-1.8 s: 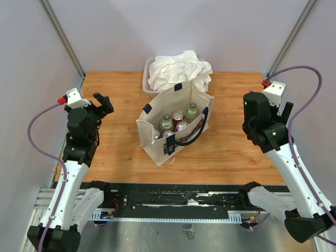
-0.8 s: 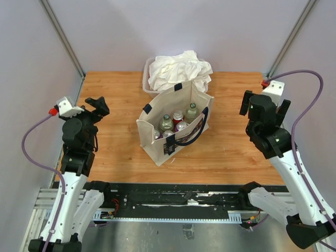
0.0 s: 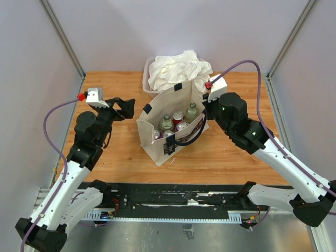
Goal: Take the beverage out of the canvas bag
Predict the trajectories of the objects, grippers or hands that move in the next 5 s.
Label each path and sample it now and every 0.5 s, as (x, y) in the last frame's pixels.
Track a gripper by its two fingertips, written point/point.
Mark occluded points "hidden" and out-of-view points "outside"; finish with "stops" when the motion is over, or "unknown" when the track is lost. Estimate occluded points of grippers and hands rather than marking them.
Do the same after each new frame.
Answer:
cream canvas bag: (175, 124) (175, 124) (175, 124) (174, 124) (174, 124) (174, 124) (175, 125) (177, 127) (178, 130) stops
robot's left gripper: (116, 99)/(134, 99) (132, 104)/(145, 105) (131, 116)/(147, 118) (139, 129)/(153, 130) (144, 131)/(157, 132) (147, 128)/(161, 128) (157, 133)/(160, 134) (157, 147)/(157, 147) (158, 152)/(158, 152) stops
robot's right gripper: (204, 101)/(207, 100) (186, 111)/(187, 111) (181, 125)/(181, 125) (179, 135)/(180, 135) (180, 138)/(180, 137) (179, 139)/(179, 139) (180, 140)/(180, 140) (184, 140)/(184, 140) (187, 153)/(187, 153) (182, 147)/(190, 142) (178, 127)/(193, 122)

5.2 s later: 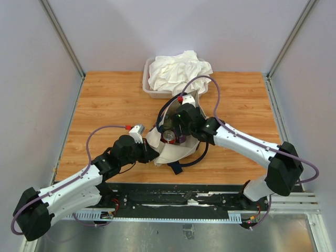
purple soda can: (181, 135) (181, 135) (181, 135) (181, 135) (181, 135) (182, 134) (184, 131) hidden hidden (243, 120) (240, 123)
robot's right gripper: (177, 129)/(191, 125) (174, 129)/(188, 125) (173, 128)/(186, 125) (173, 128)/(186, 126) (173, 131)/(186, 129) (175, 132)/(187, 129) (178, 125)/(191, 119) (201, 97)/(217, 92) (248, 99)/(263, 101) (238, 115)/(251, 117) (235, 119)/(247, 122)

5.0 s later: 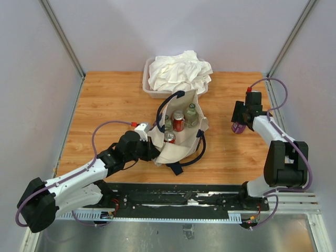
clear glass bottle: (191, 115) (191, 115) (191, 115) (191, 115) (191, 115) (191, 115) (191, 115) (191, 115) (191, 115) (191, 115) (195, 106)
robot's right gripper: (235, 119)/(247, 122) (233, 116)/(251, 120) (218, 90)/(237, 90) (188, 102)/(188, 102) (187, 107)/(189, 107) (185, 107)/(199, 103) (186, 105)/(198, 102) (186, 105)/(195, 103) (188, 106)/(194, 105) (189, 105)/(193, 104) (190, 98)/(195, 96)

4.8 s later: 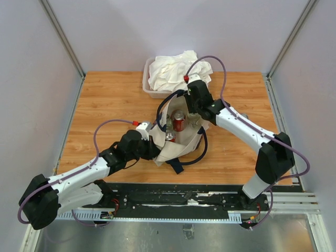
clear glass bottle: (195, 115) (196, 87) (227, 80) (228, 102) (224, 114) stops
robot's right gripper: (190, 105)/(195, 103) (196, 77)/(201, 75) (226, 63)/(233, 62) (226, 88)/(232, 88) (222, 101)/(227, 101) (224, 101)/(229, 101) (218, 104)/(232, 103) (210, 94)/(227, 92) (185, 97)/(193, 93) (177, 110)/(182, 107) (173, 115)/(186, 110)

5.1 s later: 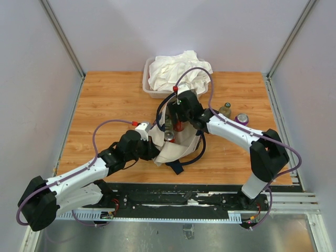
red cola can: (178, 121) (178, 121) (179, 121) (179, 121) (181, 121) (185, 117) hidden hidden (237, 140) stops
robot's right gripper: (173, 116)/(186, 110) (172, 117)/(186, 112) (172, 118)/(186, 113) (173, 118)/(183, 115) (175, 119)/(186, 114) (181, 106)/(193, 101) (211, 83)/(227, 79) (234, 118)/(249, 118) (234, 134)/(247, 136) (234, 134)/(247, 138) (233, 130)/(250, 134)

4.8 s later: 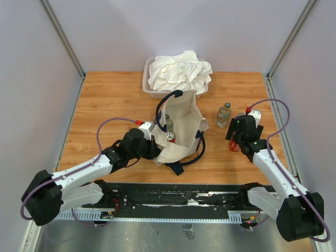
robot's right gripper: (232, 133)/(249, 138) (226, 110)/(240, 110) (183, 118)/(194, 112) (168, 131)/(184, 121) (162, 139)/(177, 130) (159, 143)/(174, 133) (159, 142)/(173, 133) (161, 139)/(176, 130) (161, 138)/(177, 129) (159, 140)/(174, 132) (160, 140)/(171, 134)

